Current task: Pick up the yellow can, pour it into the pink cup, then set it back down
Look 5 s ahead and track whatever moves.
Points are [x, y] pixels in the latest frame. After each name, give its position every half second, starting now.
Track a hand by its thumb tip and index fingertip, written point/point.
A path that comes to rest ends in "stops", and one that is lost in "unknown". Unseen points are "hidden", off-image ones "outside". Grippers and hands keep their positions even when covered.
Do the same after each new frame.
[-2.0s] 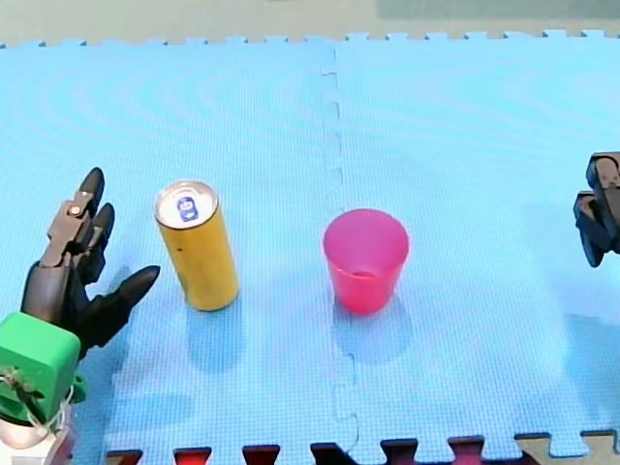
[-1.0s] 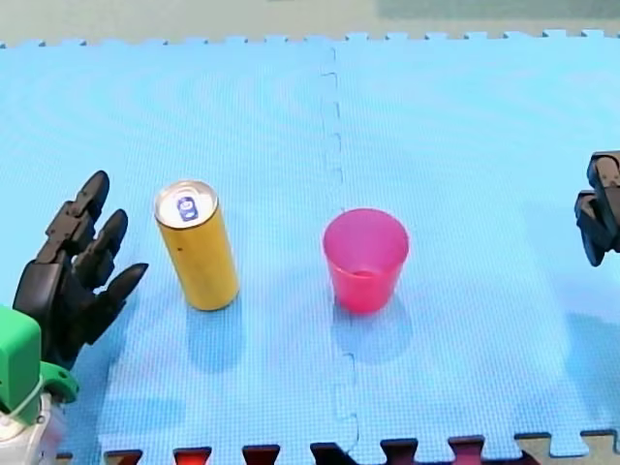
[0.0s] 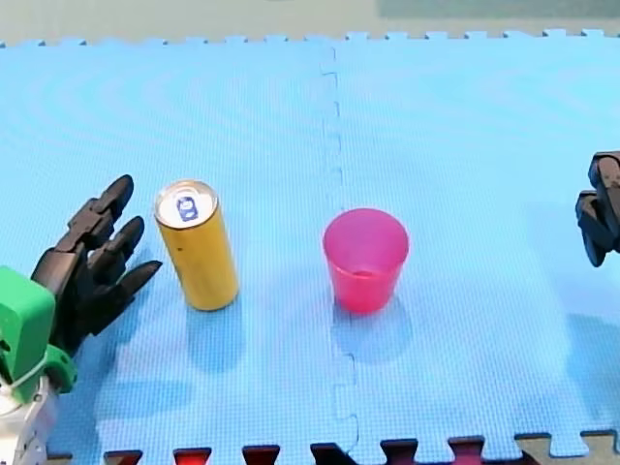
left robot hand: [161, 263]/[130, 176] [179, 262]/[148, 172] [200, 264]/[171, 170] [202, 263]/[176, 170] [190, 253]/[166, 165] [197, 246]/[174, 160] [206, 251]/[185, 164] [212, 256]/[199, 174] [209, 251]/[202, 175] [207, 247]/[202, 176] [218, 243]/[196, 194]
right robot hand: [597, 265]/[595, 187] [598, 267]/[596, 189] [600, 268]/[598, 190] [602, 268]/[599, 189] [602, 268]/[600, 190] [603, 267]/[601, 188] [604, 269]/[601, 190] [606, 271]/[603, 193] stops

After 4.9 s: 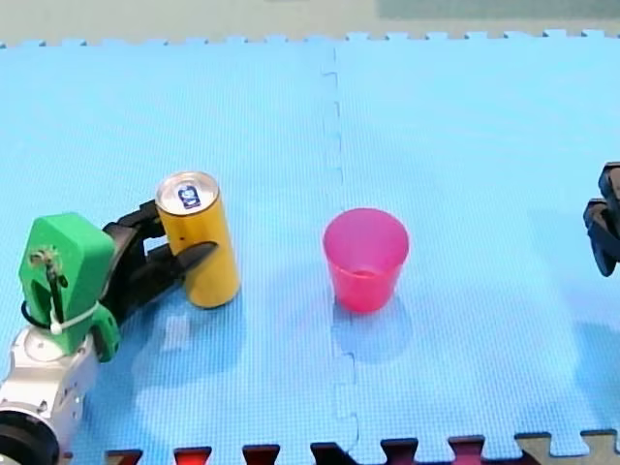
yellow can: [200, 241] [199, 238] [195, 237] [193, 227] [198, 196] [210, 182] [225, 178] [233, 177] [247, 168] [267, 158] [295, 151]
left robot hand: [217, 244]/[195, 194] [220, 244]/[196, 194] [217, 247]/[189, 195] [214, 237]/[185, 185] [219, 207]/[189, 153] [232, 192]/[205, 137] [247, 190]/[225, 135] [256, 192]/[240, 134] [270, 186]/[257, 123] [290, 180]/[277, 110] [318, 179]/[312, 103]
right robot hand: [606, 275]/[604, 197] [605, 275]/[603, 196] [603, 273]/[601, 196] [601, 274]/[598, 196] [597, 275]/[595, 197] [590, 276]/[589, 198] [583, 277]/[582, 200] [578, 279]/[577, 201] [575, 278]/[575, 201] stops

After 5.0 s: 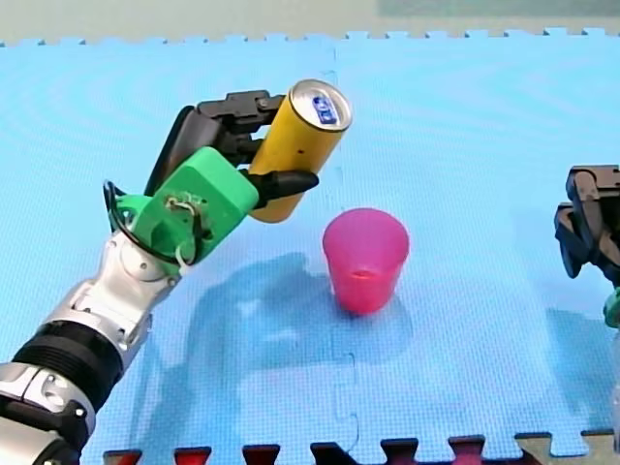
yellow can: [295, 151] [307, 170] [297, 184] [291, 175] [278, 120] [278, 111] [285, 129] [282, 131] [280, 133] [279, 133] [265, 159]
left robot hand: [318, 179]/[312, 103] [326, 205]/[329, 123] [313, 230]/[322, 143] [304, 223]/[317, 132] [295, 169]/[304, 70] [292, 159]/[303, 59] [293, 174]/[311, 78] [288, 176]/[310, 82] [285, 177]/[309, 84] [288, 177]/[306, 84] [287, 202]/[280, 105]

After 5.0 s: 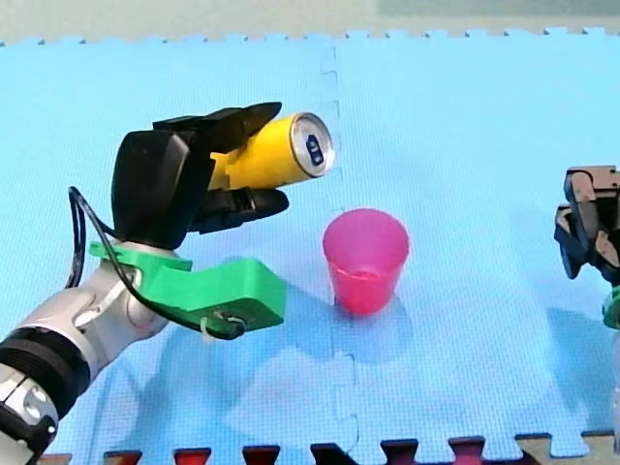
yellow can: [265, 158] [255, 170] [240, 197] [219, 204] [204, 208] [201, 217] [210, 228] [215, 233] [217, 231] [220, 229] [226, 231]
left robot hand: [288, 201]/[281, 105] [283, 205]/[264, 115] [273, 226]/[243, 146] [250, 224]/[211, 159] [233, 223]/[190, 166] [231, 231]/[189, 174] [239, 240]/[198, 183] [243, 243]/[201, 189] [243, 240]/[202, 189] [248, 240]/[208, 185] [256, 244]/[217, 186]
right robot hand: [572, 278]/[572, 201] [573, 277]/[572, 201] [577, 277]/[576, 200] [579, 278]/[578, 202] [580, 279]/[579, 202] [582, 278]/[582, 200] [585, 276]/[585, 199] [589, 275]/[590, 197] [593, 274]/[594, 196] [597, 273]/[598, 195] [602, 273]/[602, 195]

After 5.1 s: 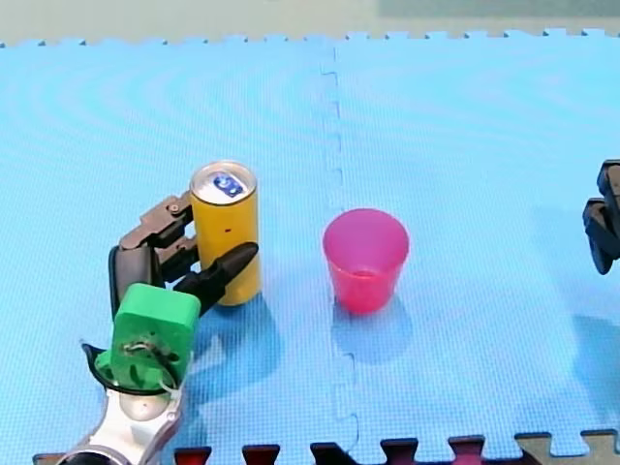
yellow can: [228, 232] [230, 245] [230, 246] [226, 245] [213, 239] [204, 232] [199, 226] [206, 229] [193, 227] [188, 223] [178, 212]
left robot hand: [258, 245]/[219, 187] [257, 258]/[220, 200] [253, 258]/[213, 203] [250, 256]/[210, 202] [240, 249]/[198, 196] [232, 240]/[190, 189] [228, 234]/[185, 184] [236, 235]/[192, 186] [222, 229]/[176, 184] [218, 224]/[173, 182] [211, 215]/[162, 170]
right robot hand: [604, 272]/[603, 195] [608, 272]/[607, 194] [614, 272]/[612, 194] [618, 272]/[617, 194] [618, 273]/[618, 195] outside outside outside outside outside outside

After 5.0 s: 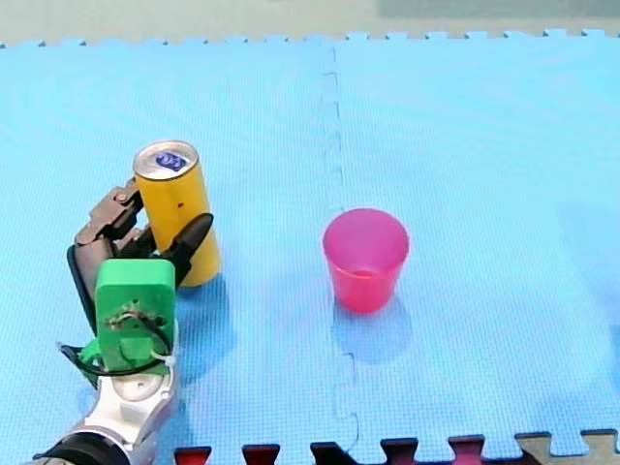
yellow can: [178, 213] [173, 203] [171, 205] [165, 200] [183, 210] [195, 217] [191, 223] [182, 225] [184, 225] [187, 227] [188, 231]
left robot hand: [211, 215]/[163, 171] [206, 207]/[157, 161] [198, 205]/[148, 166] [188, 201]/[136, 165] [216, 217]/[163, 164] [235, 227]/[180, 164] [225, 224]/[174, 180] [209, 220]/[159, 184] [210, 220]/[160, 184] [213, 222]/[165, 187] [214, 226]/[167, 190]

